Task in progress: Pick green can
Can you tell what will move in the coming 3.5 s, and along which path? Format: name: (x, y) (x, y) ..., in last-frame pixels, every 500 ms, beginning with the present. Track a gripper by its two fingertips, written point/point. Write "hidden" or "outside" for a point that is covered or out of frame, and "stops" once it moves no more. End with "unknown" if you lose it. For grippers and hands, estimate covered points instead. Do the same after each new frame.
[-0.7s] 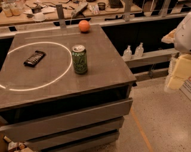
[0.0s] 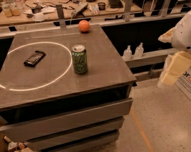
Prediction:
robot gripper: (161, 86)/(160, 39) (136, 72)/(139, 33) (111, 57)/(118, 28) (107, 60)/(112, 31) (98, 65)/(101, 37) (89, 69)/(88, 42) (79, 67)/(79, 47) (73, 64)/(75, 50)

